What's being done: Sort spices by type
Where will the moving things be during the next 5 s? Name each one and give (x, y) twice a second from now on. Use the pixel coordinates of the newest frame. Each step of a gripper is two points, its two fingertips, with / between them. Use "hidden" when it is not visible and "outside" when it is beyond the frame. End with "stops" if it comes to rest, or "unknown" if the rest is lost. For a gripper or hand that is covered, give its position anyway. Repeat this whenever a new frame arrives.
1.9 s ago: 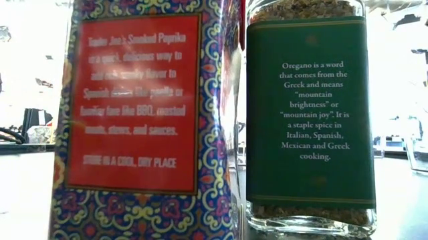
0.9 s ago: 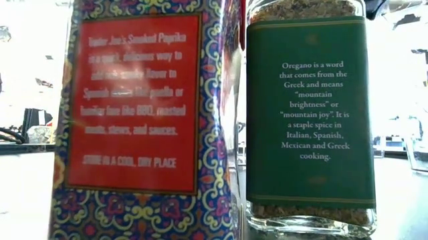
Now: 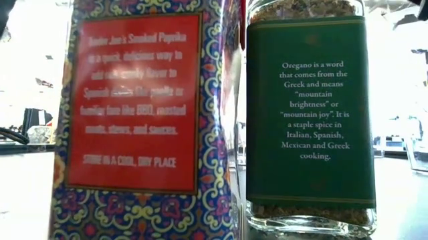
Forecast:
green-labelled oregano jar: (310, 103) (310, 103) (310, 103) (310, 103) (310, 103) (310, 103) (310, 103) (310, 103) (310, 103) (310, 103) (324, 104)
robot's left gripper: (243, 3)/outside (248, 13)/outside outside (248, 8)/outside (233, 18)/outside outside outside outside outside outside outside
robot's right gripper: outside/(422, 20) outside/(427, 15) outside/(426, 15) outside outside outside outside outside outside outside (371, 59)/(251, 47)

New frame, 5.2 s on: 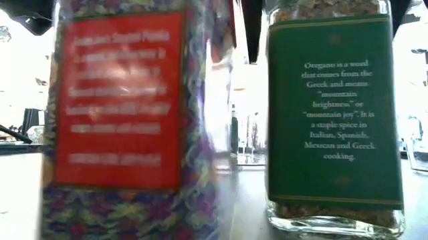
green-labelled oregano jar: (333, 105) (324, 37) (279, 15) (243, 71) (235, 116) (232, 128) stops
robot's left gripper: outside outside outside (129, 34)/outside (144, 51)/(146, 22) (148, 55)/(152, 28) (148, 55)/(152, 27) (148, 55)/(152, 27) (149, 55)/(154, 28) (151, 65)/(164, 50) (136, 58)/(147, 53)
robot's right gripper: (379, 72)/(264, 67) (376, 43)/(295, 57) outside (242, 61)/(244, 70) (233, 103)/(232, 107) (235, 116)/(234, 121) (235, 117)/(234, 121) (235, 117)/(234, 121) (239, 95)/(237, 102) (280, 58)/(281, 69) (295, 64)/(302, 76)

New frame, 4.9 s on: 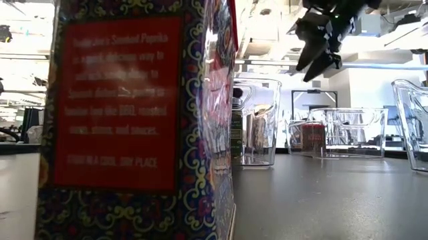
robot's left gripper: (136, 54)/(147, 47) (141, 89)/(148, 88) (143, 111)/(149, 111) (131, 117)/(136, 117) (118, 122)/(121, 123) (117, 113)/(122, 113) (96, 102)/(103, 102) (88, 117)/(96, 120) (94, 121)/(101, 124) (104, 122)/(110, 123) (103, 122)/(110, 123)
robot's right gripper: (296, 69)/(303, 80) (280, 40)/(287, 55) stops

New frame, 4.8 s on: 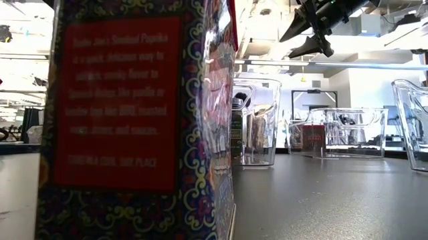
robot's left gripper: (103, 122)/(110, 123) (103, 122)/(111, 123) (102, 122)/(112, 123) (108, 121)/(118, 122) (101, 128)/(108, 129) (108, 128)/(114, 128) (149, 85)/(153, 80) (185, 61)/(190, 57) (201, 63)/(205, 59) (205, 60)/(208, 56) (207, 58)/(210, 54)
robot's right gripper: (279, 42)/(288, 57) (279, 42)/(288, 57) (279, 42)/(288, 57) (279, 42)/(288, 57) (279, 42)/(288, 57) (279, 42)/(288, 57) (272, 52)/(281, 65) (233, 38)/(234, 48) (222, 48)/(221, 53) (216, 51)/(213, 56) (212, 48)/(210, 53)

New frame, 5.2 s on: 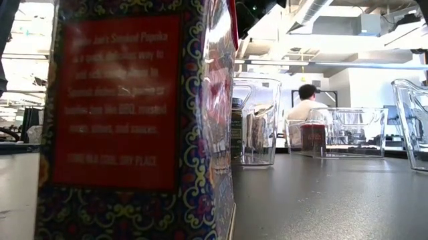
red-lidded spice tin: hidden hidden hidden hidden hidden hidden (250, 80) (314, 96) (325, 122) (323, 138) (324, 139)
robot's left gripper: (207, 58)/(210, 54) (206, 59)/(210, 54) (206, 59)/(210, 54) (208, 58)/(212, 54) (207, 58)/(211, 54) (205, 60)/(211, 54) (202, 46)/(210, 41) (197, 44)/(204, 39) stops
robot's right gripper: (212, 48)/(210, 53) (213, 50)/(212, 56) (214, 52)/(213, 58) (215, 55)/(214, 60) (214, 54)/(213, 58) (214, 55)/(213, 59) (252, 67)/(251, 72) (313, 81)/(313, 84) (320, 113)/(317, 112) (320, 131)/(317, 128) (326, 133)/(321, 131)

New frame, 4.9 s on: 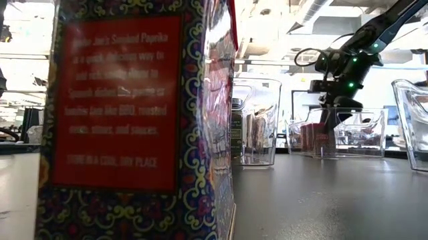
robot's left gripper: (198, 44)/(205, 37) (198, 44)/(205, 37) (198, 44)/(205, 37) (199, 44)/(206, 37) (199, 44)/(206, 36) (199, 44)/(206, 36) (199, 44)/(206, 36) (195, 41)/(202, 33) (181, 39)/(188, 31) (169, 57)/(172, 48) (155, 50)/(166, 37)
robot's right gripper: (325, 133)/(321, 131) (330, 135)/(324, 131) (329, 132)/(325, 129) (331, 132)/(325, 129) (331, 132)/(325, 129) (332, 133)/(324, 129) (332, 110)/(329, 104) (324, 69)/(330, 66) (288, 28)/(296, 47) (273, 34)/(285, 53) (318, 55)/(333, 64)

